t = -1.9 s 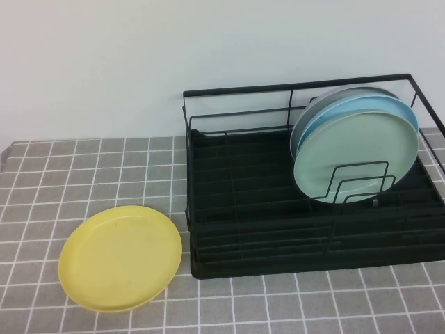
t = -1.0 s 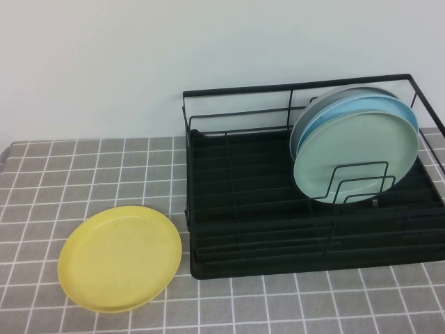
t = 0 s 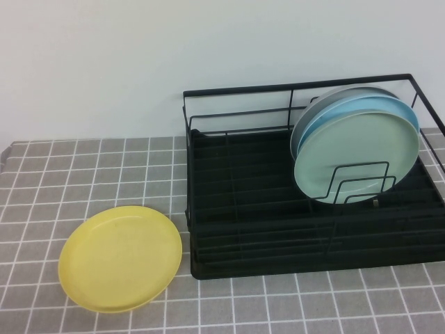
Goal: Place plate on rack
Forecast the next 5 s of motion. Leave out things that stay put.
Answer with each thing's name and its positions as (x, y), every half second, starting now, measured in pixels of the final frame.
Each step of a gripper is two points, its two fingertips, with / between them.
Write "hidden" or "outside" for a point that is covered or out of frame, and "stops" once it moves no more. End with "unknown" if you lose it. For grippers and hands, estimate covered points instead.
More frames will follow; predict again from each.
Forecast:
yellow plate: (120, 258) (120, 258) (120, 258) (120, 258) (120, 258) (120, 258) (119, 253) (113, 230) (107, 206) (180, 218) (264, 238)
left gripper: outside outside outside (18, 258)/(24, 269) (56, 236)/(57, 250) (29, 214)/(37, 239) (45, 227)/(61, 251) (47, 216)/(54, 231) (48, 205)/(47, 212) (111, 197)/(108, 204) (183, 205)/(180, 213)
right gripper: outside outside outside (425, 225)/(427, 234) (417, 242)/(419, 253) (413, 259)/(414, 268) (412, 261)/(413, 271) (409, 267)/(410, 277) (405, 272)/(407, 283) (397, 247)/(400, 259) (380, 231)/(384, 244)

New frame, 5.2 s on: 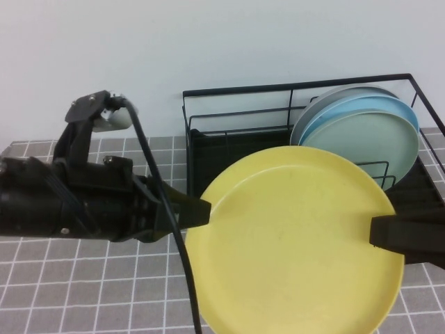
yellow plate: (295, 246) (312, 265) (352, 255) (400, 125) (383, 114) (371, 126) (365, 155) (360, 168) stops
left gripper: (210, 212)/(207, 220) (247, 184)/(234, 206) (233, 205)/(227, 215) (190, 206)/(187, 216) (96, 235)/(87, 288) (66, 241)/(61, 298) (55, 234)/(55, 290) (51, 230)/(52, 287) (48, 206)/(51, 268) (44, 183)/(47, 250) (44, 177)/(44, 246)
right gripper: (371, 230)/(375, 241) (376, 262)/(381, 273) (410, 235)/(414, 243) outside (407, 88)/(410, 72) (397, 97)/(399, 82) (383, 125)/(386, 110) (372, 137)/(378, 105) outside outside outside

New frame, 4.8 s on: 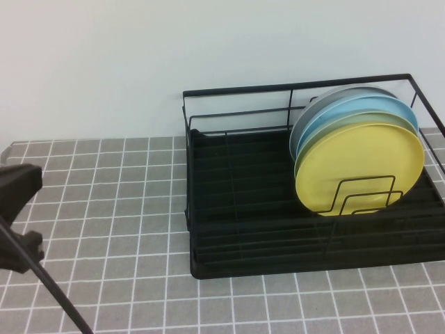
left gripper: (40, 175)/(42, 245) (51, 182)/(48, 248) (49, 181)/(47, 249) (48, 181)/(47, 249) outside outside outside outside outside outside outside

